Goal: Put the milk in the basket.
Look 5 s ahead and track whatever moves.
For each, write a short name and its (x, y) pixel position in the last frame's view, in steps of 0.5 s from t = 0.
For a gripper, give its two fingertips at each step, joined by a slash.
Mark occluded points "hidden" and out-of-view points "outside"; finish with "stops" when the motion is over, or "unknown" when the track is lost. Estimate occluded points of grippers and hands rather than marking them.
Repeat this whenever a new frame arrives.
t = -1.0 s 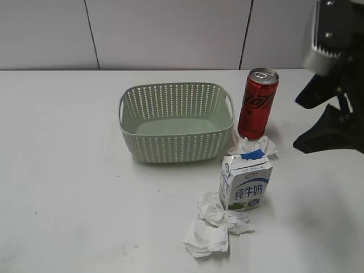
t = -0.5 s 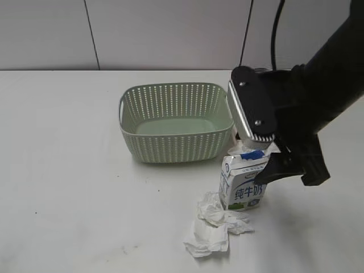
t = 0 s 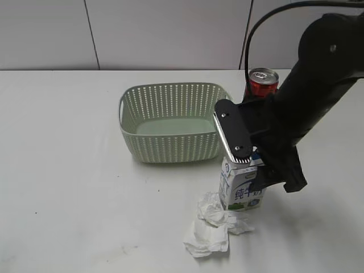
white and blue milk carton: (245, 181) (246, 180) (249, 142) (222, 75) (179, 108) (175, 118) stops
robot's right gripper: (253, 184)/(238, 151) (249, 179)/(241, 163) (261, 154)/(252, 136) (226, 60)/(220, 42) (183, 110)/(178, 97) (177, 117)/(173, 94) (185, 49)/(201, 27) (312, 31)/(343, 26) (362, 64)/outside outside outside

